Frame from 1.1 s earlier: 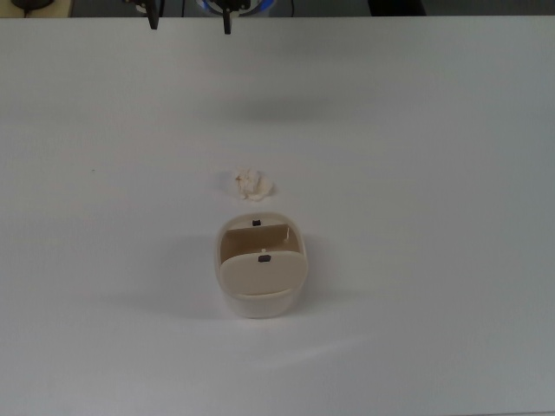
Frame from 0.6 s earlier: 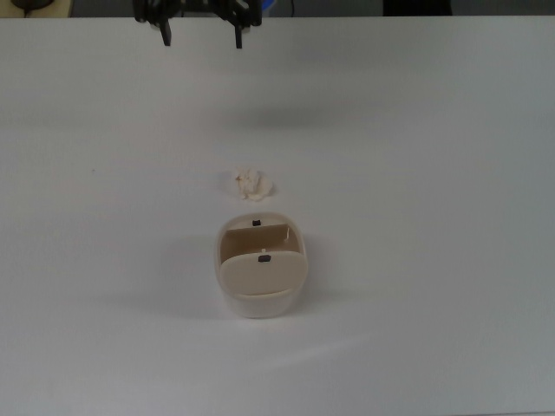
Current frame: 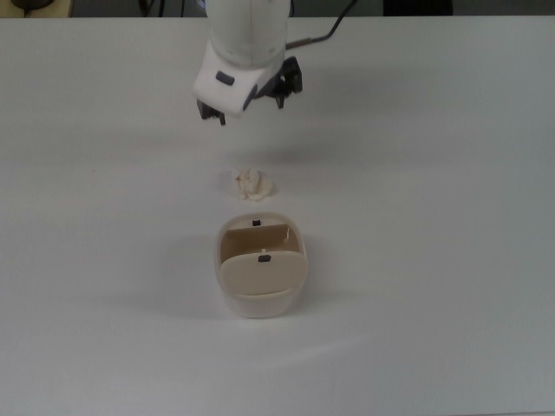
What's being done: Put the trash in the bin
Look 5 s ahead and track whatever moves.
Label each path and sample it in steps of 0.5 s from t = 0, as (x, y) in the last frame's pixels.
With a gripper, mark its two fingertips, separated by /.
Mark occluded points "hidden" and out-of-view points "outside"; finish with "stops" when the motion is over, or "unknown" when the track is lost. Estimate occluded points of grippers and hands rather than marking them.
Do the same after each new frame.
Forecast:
crumpled white paper: (253, 185) (253, 185) (253, 185) (254, 185) (258, 208) (258, 257) hidden hidden hidden hidden hidden
gripper: (226, 120)/(279, 105) (231, 159)/(279, 148) (235, 178)/(268, 171) (242, 182)/(262, 178) (249, 204)/(272, 202) (239, 226)/(293, 225) (214, 154)/(276, 161) (182, 55)/(249, 65) (167, 37)/(234, 46) (169, 37)/(236, 44) (167, 30)/(235, 37)

